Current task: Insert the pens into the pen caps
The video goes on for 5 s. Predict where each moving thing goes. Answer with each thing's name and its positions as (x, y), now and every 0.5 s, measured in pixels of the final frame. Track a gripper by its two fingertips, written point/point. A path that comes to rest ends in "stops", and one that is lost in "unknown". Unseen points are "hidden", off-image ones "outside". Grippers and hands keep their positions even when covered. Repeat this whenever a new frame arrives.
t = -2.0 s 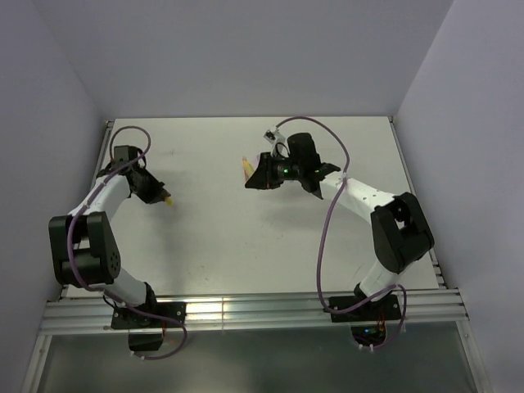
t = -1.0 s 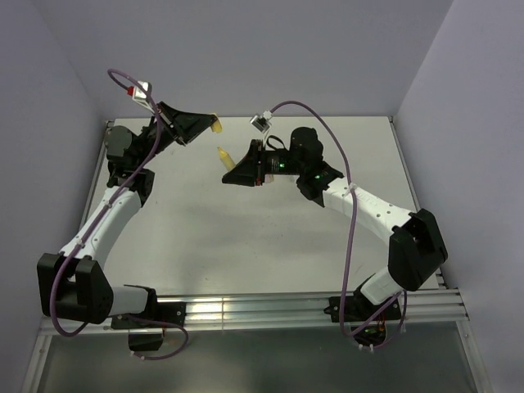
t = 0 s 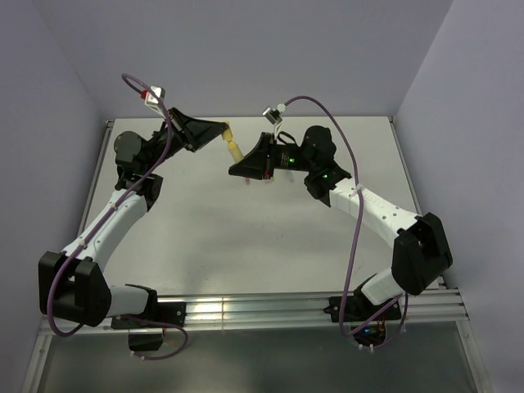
yellow highlighter pen: (237, 156) (241, 156) (246, 157) (250, 158) (253, 163) (254, 166) stops
yellow pen cap: (227, 132) (232, 137) (239, 138) (246, 139) (248, 144) (248, 147) stops
robot's left gripper: (226, 125)/(226, 124) (232, 130)/(232, 130) (240, 132)/(240, 132) (248, 134)/(248, 135) (251, 141)/(251, 142) (252, 145)/(252, 145) (252, 147)/(252, 147) stops
robot's right gripper: (229, 170)/(229, 169) (232, 170)/(232, 169) (235, 172)/(235, 170) (240, 174)/(240, 172) (243, 180)/(243, 178) (245, 183)/(244, 181) stops

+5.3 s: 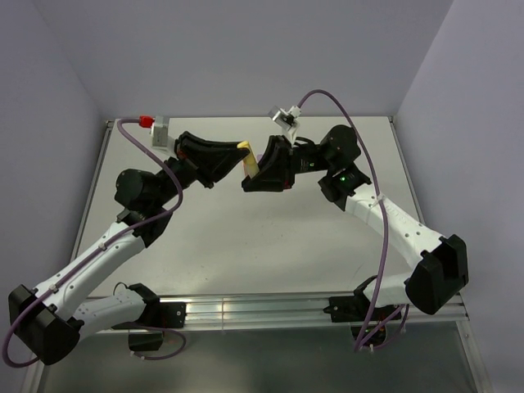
yellow highlighter pen: (253, 170) (254, 168) (256, 164) (259, 160) (262, 162) (256, 167) (232, 160) (222, 163) (223, 167) (223, 172) (221, 175)
yellow pen cap: (246, 150) (246, 149) (250, 145) (254, 140) (258, 140) (253, 144) (228, 140) (220, 149) (222, 155) (223, 161) (222, 163)
robot's left gripper: (251, 151)/(252, 152) (252, 150)/(252, 151) (253, 150)/(253, 150) (257, 137)/(258, 137) (260, 135)/(260, 135) (262, 144)/(262, 144) (219, 126)/(219, 126) (223, 145)/(224, 145) (226, 156)/(227, 156) (222, 161)/(226, 159) (214, 163)/(225, 158)
robot's right gripper: (243, 185)/(242, 182) (244, 184)/(242, 181) (245, 184)/(244, 180) (245, 176)/(244, 173) (248, 175)/(247, 172) (247, 166)/(248, 159) (247, 156)/(252, 146) (257, 139)/(266, 133) (264, 138)/(274, 134) stops

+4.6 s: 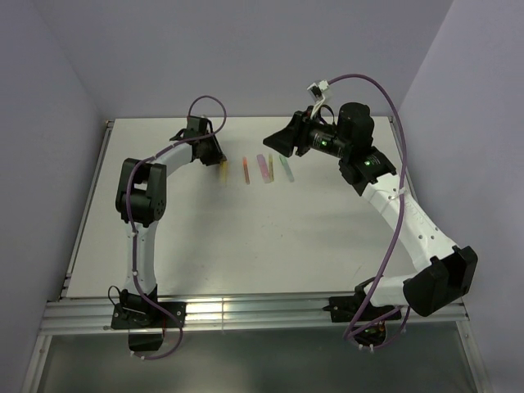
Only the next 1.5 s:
robot's left gripper: (220, 162)/(226, 159) (212, 162)/(223, 157) (192, 132)/(206, 127) (173, 160)/(190, 156)
robot's right gripper: (264, 140)/(273, 135) (264, 140)/(273, 135) (266, 138)/(276, 134) (270, 133)/(285, 129)

